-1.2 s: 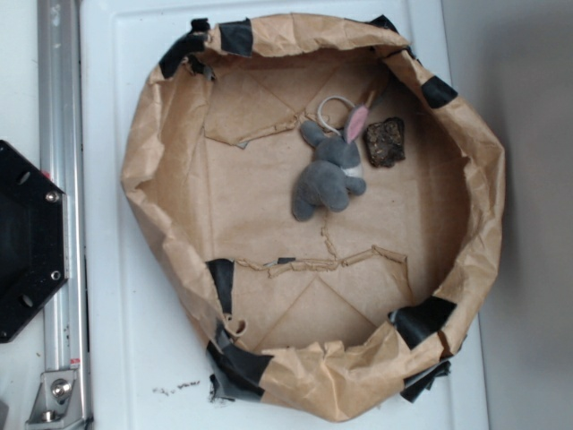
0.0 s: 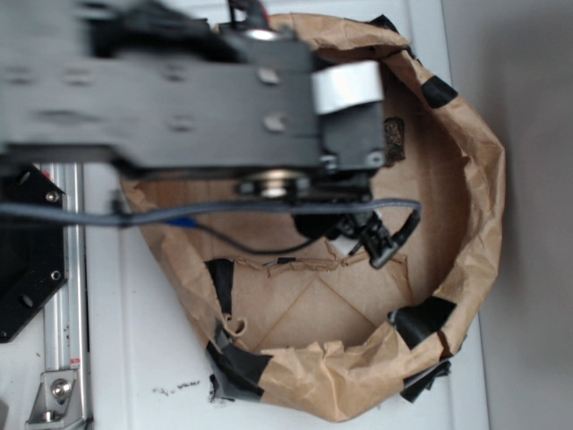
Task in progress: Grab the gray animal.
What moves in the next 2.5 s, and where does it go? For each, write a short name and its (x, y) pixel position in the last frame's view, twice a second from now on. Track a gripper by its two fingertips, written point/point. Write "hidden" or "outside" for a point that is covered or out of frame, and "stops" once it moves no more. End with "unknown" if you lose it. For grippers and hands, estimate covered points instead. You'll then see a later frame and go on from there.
black robot gripper: (343, 242)/(300, 146) (344, 236)/(304, 140) (358, 231)/(320, 135) (411, 221)/(379, 129) (404, 238)/(373, 143) (381, 259)/(351, 159)

